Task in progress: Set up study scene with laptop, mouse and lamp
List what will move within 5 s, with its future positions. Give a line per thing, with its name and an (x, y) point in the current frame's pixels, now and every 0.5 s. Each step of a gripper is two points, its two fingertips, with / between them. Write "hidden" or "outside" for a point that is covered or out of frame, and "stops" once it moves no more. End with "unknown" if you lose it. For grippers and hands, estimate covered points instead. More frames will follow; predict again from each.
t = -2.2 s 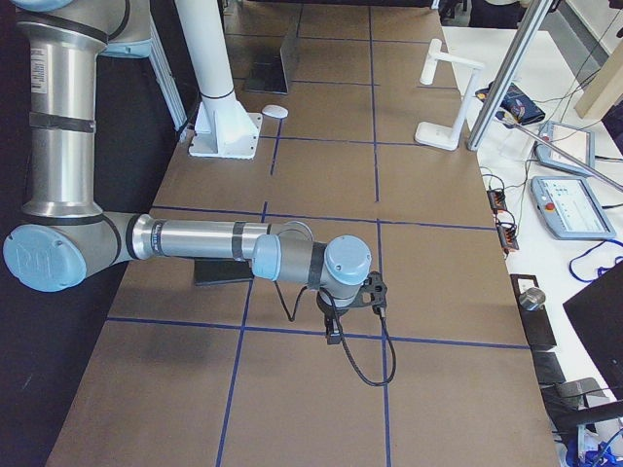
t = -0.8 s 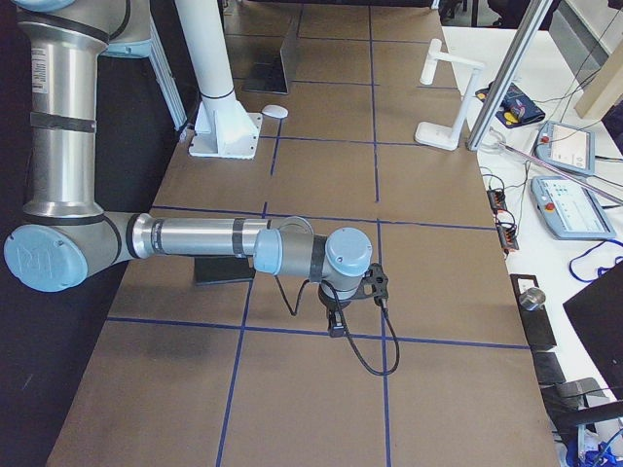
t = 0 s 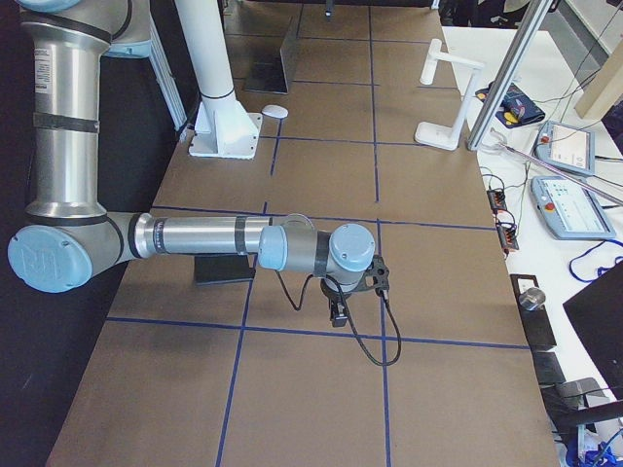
grey laptop: (275, 64) (275, 64) (275, 64) (275, 64) (275, 64) (275, 64) (275, 64) (275, 64) (282, 63) (293, 63) (316, 71)
robot's left gripper: (329, 12)/(326, 18) (309, 12)/(313, 18) (297, 10)/(307, 16) (287, 18)/(299, 26) (276, 27)/(291, 35) (274, 33)/(291, 39) (277, 35)/(292, 39) (279, 37)/(291, 40) (288, 37)/(289, 38) (301, 32)/(302, 32) (319, 41)/(320, 41)

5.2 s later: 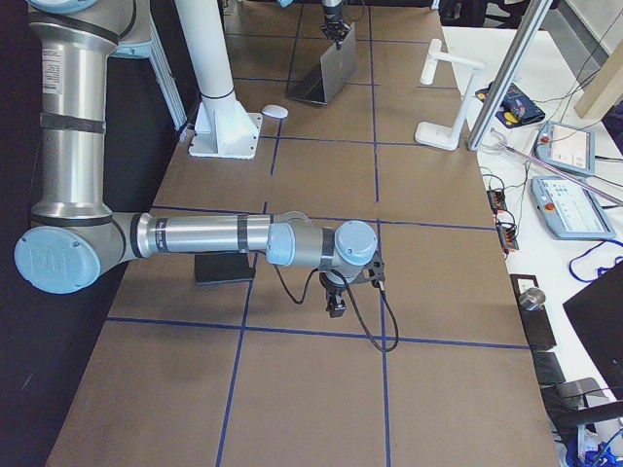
grey laptop: (326, 75) (343, 97) (351, 112) (354, 125) (357, 138) (360, 137) stops
robot's left gripper: (332, 46)/(333, 46) (357, 64)/(358, 64) (367, 89)/(369, 89) (369, 101)/(370, 101) (377, 106)/(378, 106) (381, 103)/(383, 103) (376, 102)/(387, 102) (365, 90)/(389, 91) (347, 75)/(368, 78) (317, 67)/(332, 74) (300, 71)/(308, 81)
robot's right gripper: (323, 276)/(330, 308) (324, 276)/(331, 308) (324, 277)/(331, 309) (325, 279)/(331, 311) (325, 279)/(331, 311) (325, 279)/(331, 311) (327, 278)/(333, 310) (330, 275)/(337, 306) (331, 262)/(337, 293) (325, 249)/(325, 278) (302, 241)/(298, 268)

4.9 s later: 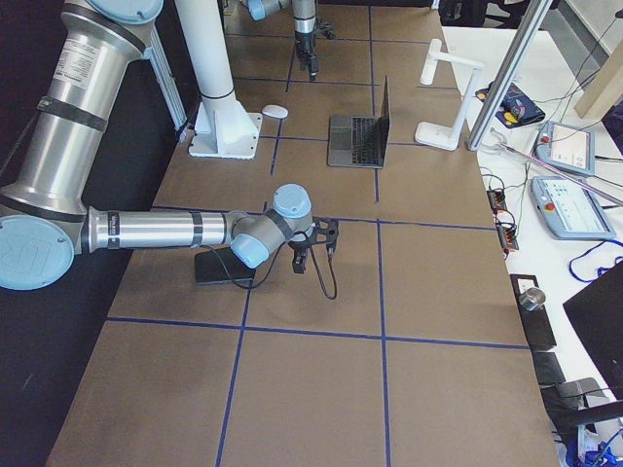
black mouse pad: (224, 268) (224, 268) (224, 268) (224, 268) (224, 268) hidden hidden hidden hidden (322, 188) (337, 187)
robot's left gripper: (303, 69)/(312, 79) (292, 76)/(297, 87) (293, 75)/(292, 87) (292, 73)/(290, 85) (292, 73)/(289, 85) (291, 72)/(288, 83) (291, 71)/(289, 83) (289, 72)/(285, 84) (287, 73)/(281, 85) (285, 74)/(279, 86) (284, 75)/(277, 88)
robot's right gripper: (309, 242)/(305, 269) (279, 246)/(276, 272) (261, 252)/(259, 278) (254, 255)/(250, 280) (246, 268)/(243, 290) (243, 269)/(241, 278) (246, 262)/(246, 262) (273, 233)/(272, 233) (313, 204)/(313, 205) (355, 194)/(355, 194) (375, 189)/(374, 189)

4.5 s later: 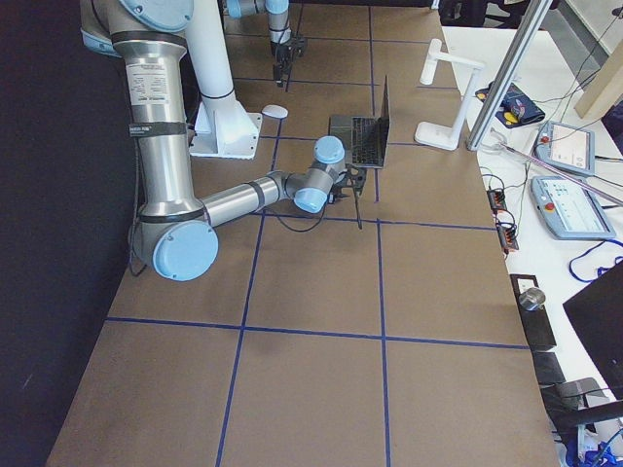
black mouse pad: (322, 188) (339, 187) (356, 186) (362, 186) stops
white computer mouse: (274, 112) (274, 112) (274, 112) (274, 112) (274, 112) (275, 112) (277, 111) (279, 110) (290, 117) (307, 130) (325, 145)
robot's left gripper: (285, 74)/(279, 86) (284, 76)/(276, 88) (278, 87)/(268, 99) (277, 98)/(268, 109) (277, 101)/(268, 112) (277, 102)/(268, 113) (277, 103)/(268, 114) (276, 106)/(270, 113) (288, 106)/(282, 113) (304, 117)/(299, 124) (322, 139)/(320, 148)
robot's right gripper: (359, 193)/(358, 193) (375, 188)/(375, 189) (382, 177)/(378, 192) (385, 167)/(378, 190) (384, 167)/(377, 189) (384, 167)/(377, 189) (384, 168)/(377, 190) (384, 169)/(376, 192) (389, 170)/(381, 193) (396, 184)/(387, 210) (396, 199)/(388, 225)

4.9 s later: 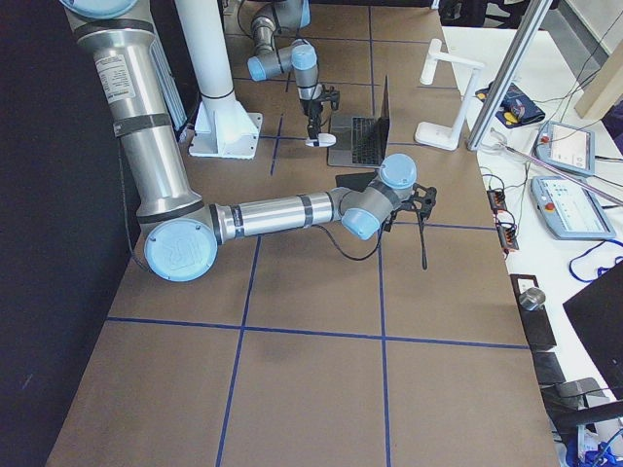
white computer mouse: (320, 140) (341, 160) (351, 170) (356, 175) (360, 181) stops
robot's left gripper: (316, 134)/(314, 142) (340, 156)/(339, 166) (352, 169)/(351, 179) (358, 174)/(359, 183) (357, 176)/(359, 185) (356, 176)/(358, 185) (355, 173)/(357, 186) (353, 169)/(355, 181) (340, 141)/(341, 150) (343, 111)/(343, 118) (353, 80)/(350, 86)
robot's right gripper: (397, 197)/(388, 223) (395, 203)/(387, 230) (393, 206)/(385, 232) (391, 208)/(382, 234) (387, 208)/(379, 235) (387, 208)/(378, 234) (387, 206)/(379, 232) (392, 205)/(383, 232) (395, 202)/(386, 230) (391, 203)/(381, 231) (383, 215)/(375, 245)

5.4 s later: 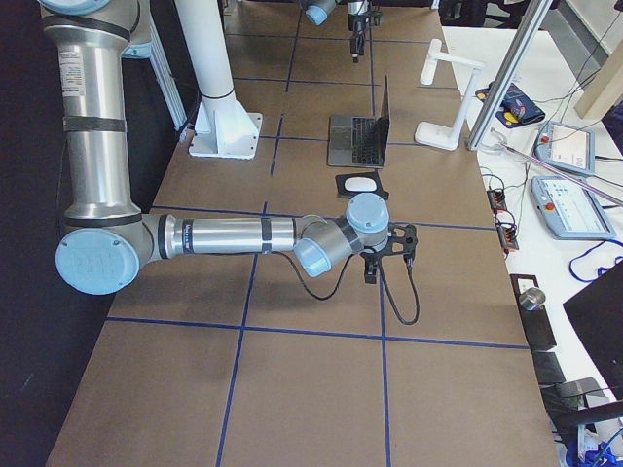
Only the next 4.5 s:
robot's left gripper: (359, 56)/(354, 63) (363, 30)/(356, 38) outside/(359, 7) outside outside outside stops
robot's right gripper: (376, 243)/(373, 273) (367, 276)/(369, 309) (340, 282)/(342, 315) (326, 280)/(328, 312) (320, 279)/(321, 312) (318, 284)/(318, 317) (319, 288)/(318, 322) (321, 283)/(320, 317) (319, 276)/(319, 309) (319, 271)/(320, 303)

